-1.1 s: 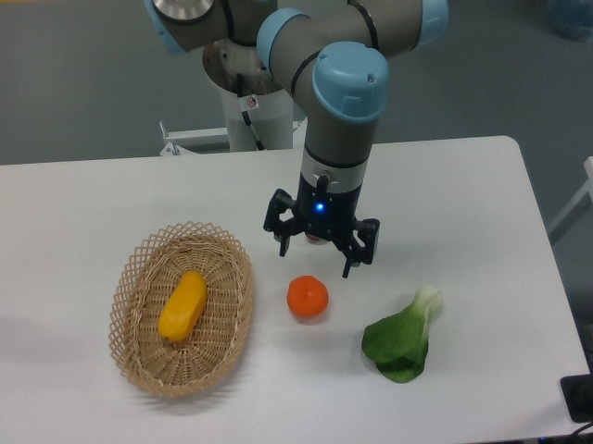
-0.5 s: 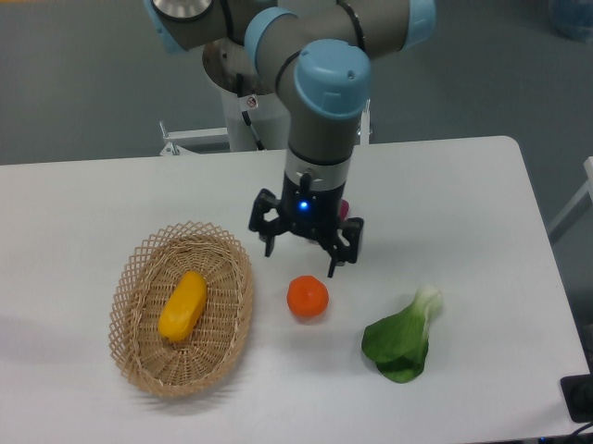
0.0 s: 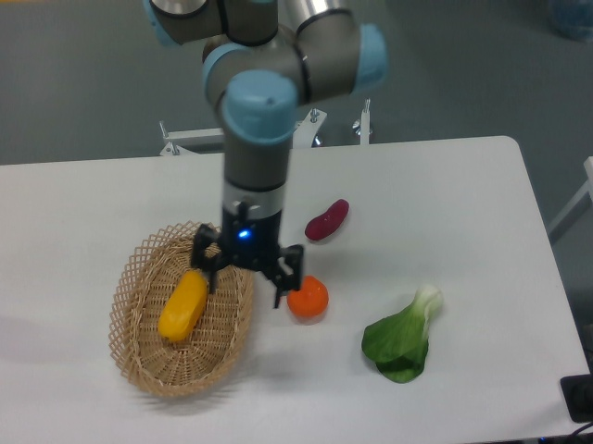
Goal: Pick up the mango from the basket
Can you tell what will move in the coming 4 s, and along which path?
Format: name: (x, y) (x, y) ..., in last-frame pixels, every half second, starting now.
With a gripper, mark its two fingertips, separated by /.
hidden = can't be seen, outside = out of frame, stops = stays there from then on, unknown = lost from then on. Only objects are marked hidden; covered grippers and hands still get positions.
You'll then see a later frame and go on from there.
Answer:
yellow mango: (183, 306) (183, 306) (183, 306) (183, 306) (183, 307) (186, 307) (209, 303) (276, 282) (345, 254)
gripper: (276, 305)/(216, 293) (218, 314)/(168, 298) (206, 323)/(161, 305) (202, 320)/(158, 302) (202, 321)/(159, 303) (191, 319)/(174, 312) (209, 316)/(191, 309) (284, 291)/(265, 284) (371, 258)/(352, 249)

